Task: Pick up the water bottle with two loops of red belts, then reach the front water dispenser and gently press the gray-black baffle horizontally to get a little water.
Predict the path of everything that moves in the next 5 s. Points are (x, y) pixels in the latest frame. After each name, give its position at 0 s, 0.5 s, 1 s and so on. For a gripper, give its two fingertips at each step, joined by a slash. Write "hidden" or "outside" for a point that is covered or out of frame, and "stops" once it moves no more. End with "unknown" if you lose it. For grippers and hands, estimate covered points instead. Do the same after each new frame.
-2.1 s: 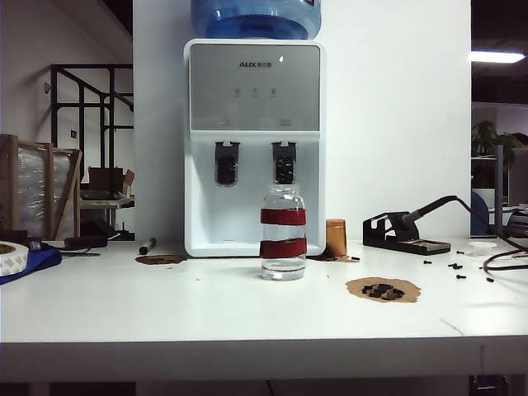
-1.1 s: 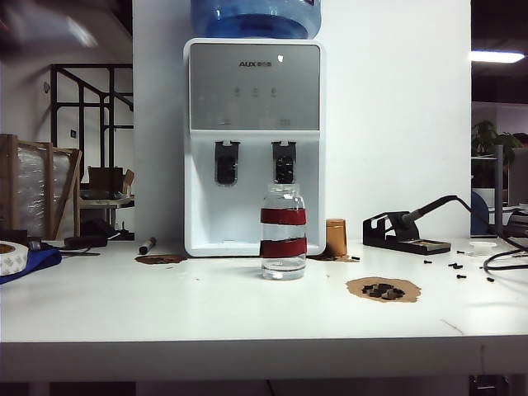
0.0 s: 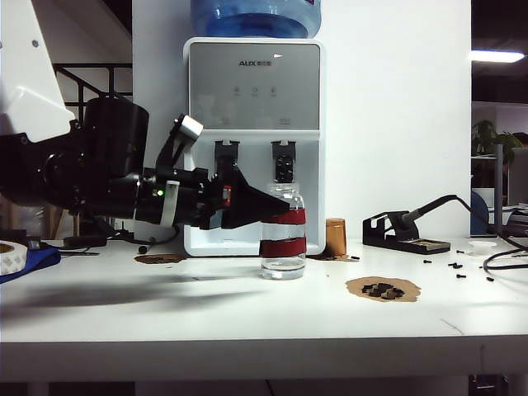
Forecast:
clear bottle with two red bands: (283, 233) (284, 232) (287, 231) (278, 221) (244, 187) (228, 185) (227, 179) (228, 181) (222, 181) (221, 185) (225, 205)
robot's left gripper: (264, 212)/(287, 209) (262, 233)/(292, 237) (279, 238)/(309, 242) (275, 237)/(297, 234) (238, 201)/(263, 197) (220, 202)/(246, 202) (217, 194)/(243, 194) (222, 196)/(247, 196) (217, 203)/(241, 202) (217, 199)/(239, 195) (224, 224)/(243, 223)

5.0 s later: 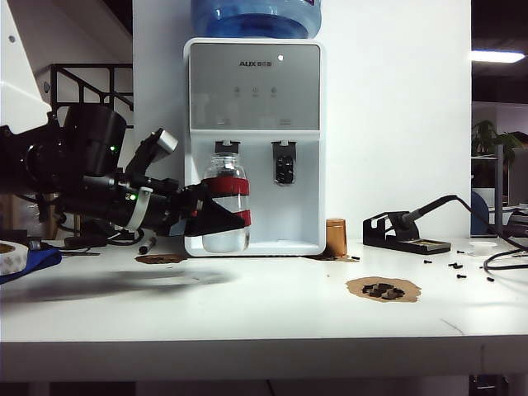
clear bottle with two red bands: (225, 204) (224, 222) (220, 236) (217, 235) (212, 234) (208, 236) stops
robot's left gripper: (224, 224)/(244, 223) (221, 245)/(239, 247) (213, 258)/(230, 266) (207, 259)/(226, 268) (190, 274)/(217, 288) (187, 277)/(212, 289) (121, 275)/(140, 273) (106, 161)/(107, 161) (18, 13)/(19, 13) outside outside

